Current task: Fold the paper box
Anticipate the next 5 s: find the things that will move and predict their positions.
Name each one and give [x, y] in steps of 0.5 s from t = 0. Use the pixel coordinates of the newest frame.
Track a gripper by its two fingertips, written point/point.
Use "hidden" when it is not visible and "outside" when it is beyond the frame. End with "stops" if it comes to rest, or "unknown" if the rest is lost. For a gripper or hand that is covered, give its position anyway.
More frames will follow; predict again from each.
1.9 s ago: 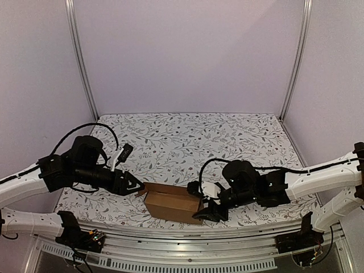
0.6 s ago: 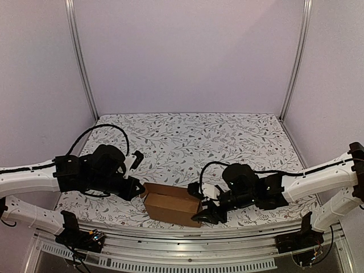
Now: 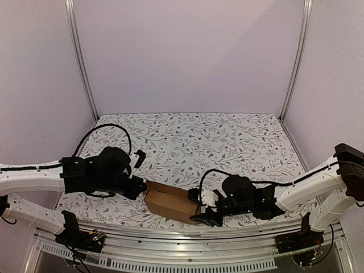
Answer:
robot's left gripper: [146, 189]/[147, 189] [149, 187]/[149, 187] [149, 192]/[149, 192] [151, 195]/[151, 195] [150, 194]/[151, 194] [150, 193]/[151, 193] [148, 194]/[148, 194] [147, 194]/[147, 194] stops
robot's right gripper: [190, 217]/[193, 204] [190, 216]/[194, 203] [191, 215]/[195, 202] [191, 213]/[197, 195] [199, 210]/[207, 189] [212, 202]/[215, 195] [206, 205]/[207, 203] [200, 207]/[202, 205] [197, 206]/[198, 204] [196, 208]/[201, 201] [201, 201]/[210, 190]

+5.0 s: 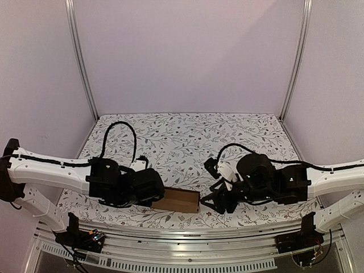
brown cardboard box: [175, 200] [171, 197] [170, 197] [170, 196] [170, 195] [169, 195] stops
robot's left gripper: [145, 192]/[145, 192] [140, 193]/[141, 193] [140, 193]/[140, 193] [140, 193]/[140, 193] [140, 193]/[141, 193] [139, 194]/[139, 194] [138, 194]/[138, 194] [136, 194]/[137, 194] [136, 194]/[136, 194] [138, 194]/[138, 194] [139, 194]/[139, 194]
robot's right gripper: [201, 201]/[210, 189] [196, 194]/[204, 187] [193, 193]/[199, 189] [196, 191]/[196, 191] [194, 190]/[194, 190] [191, 191]/[192, 191] [189, 190]/[189, 190] [186, 189]/[187, 189] [185, 189]/[185, 189] [189, 190]/[190, 190] [190, 191]/[190, 191]

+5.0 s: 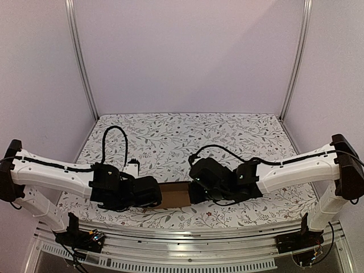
brown cardboard box: [167, 196] [169, 196] [171, 196] [176, 197] [179, 198] [180, 199] [180, 199] [180, 199] [181, 199] stops
robot's left gripper: [139, 194]/[139, 194] [141, 195]/[141, 195] [142, 195]/[143, 195] [149, 194]/[149, 194] [152, 194]/[152, 194] [142, 195]/[155, 197] [134, 193]/[152, 197] [134, 181]/[135, 181] [152, 178]/[152, 178] [161, 180]/[161, 181] [163, 188]/[164, 188]
robot's right gripper: [189, 191]/[190, 191] [187, 193]/[193, 191] [189, 182]/[196, 178] [188, 173]/[188, 173] [195, 191]/[195, 191] [186, 176]/[186, 176] [167, 171]/[168, 171] [159, 181]/[159, 181] [161, 191]/[161, 191] [172, 180]/[172, 180] [202, 190]/[202, 190]

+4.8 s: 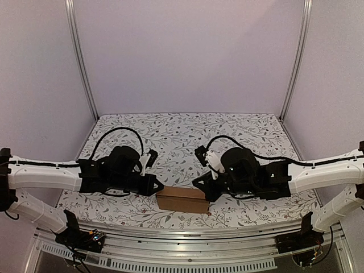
brown cardboard box: [183, 200] [184, 199] [185, 199] [184, 199] [184, 199] [187, 199] [188, 196] [185, 194] [186, 193] stops
robot's left gripper: [163, 187]/[163, 187] [164, 188]/[164, 188] [164, 188]/[164, 188] [164, 188]/[164, 188] [167, 179]/[167, 179] [164, 190]/[165, 190] [167, 189]/[167, 189] [160, 190]/[160, 190] [164, 192]/[164, 192] [161, 192]/[162, 192] [173, 182]/[173, 182]
robot's right gripper: [193, 183]/[193, 183] [202, 195]/[202, 195] [210, 193]/[210, 193] [211, 196]/[211, 196] [211, 191]/[211, 191] [202, 184]/[202, 184] [202, 185]/[202, 185] [200, 188]/[200, 187] [199, 188]/[199, 188] [196, 187]/[196, 187] [184, 188]/[184, 188]

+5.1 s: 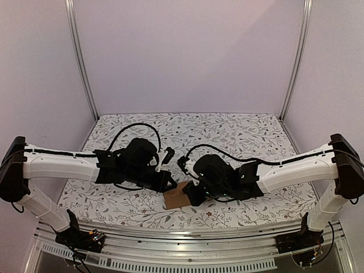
brown cardboard box: [189, 193] [191, 193] [191, 193] [188, 194] [188, 195] [185, 193] [183, 191] [176, 187] [179, 191] stops
robot's left gripper: [176, 187]/[176, 187] [180, 189]/[180, 189] [179, 189]/[179, 189] [175, 187]/[175, 187] [179, 165]/[179, 165] [178, 174]/[178, 174] [176, 182]/[176, 182] [171, 181]/[171, 181] [171, 183]/[171, 183] [162, 183]/[163, 183] [166, 190]/[166, 190]
robot's right gripper: [184, 191]/[184, 191] [187, 189]/[187, 189] [194, 190]/[194, 190] [196, 189]/[197, 189] [207, 204]/[207, 204] [206, 206]/[206, 206] [195, 197]/[195, 197] [184, 190]/[184, 190] [200, 190]/[200, 190] [200, 189]/[200, 189] [193, 190]/[193, 190]

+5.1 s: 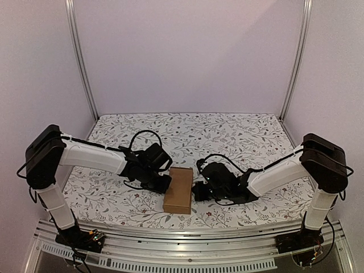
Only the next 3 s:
brown cardboard box: [179, 191] [186, 182] stops
robot's left gripper: [167, 190]/[167, 190] [173, 181]/[174, 181] [173, 181]/[173, 181] [162, 175]/[167, 176] [128, 150]/[149, 153] [94, 121]/[117, 125] [98, 131]/[119, 142]
robot's right gripper: [192, 190]/[192, 190] [198, 183]/[198, 182] [200, 181]/[200, 181] [207, 169]/[211, 169] [223, 153]/[246, 146] [239, 143]/[265, 136] [250, 138]/[277, 134]

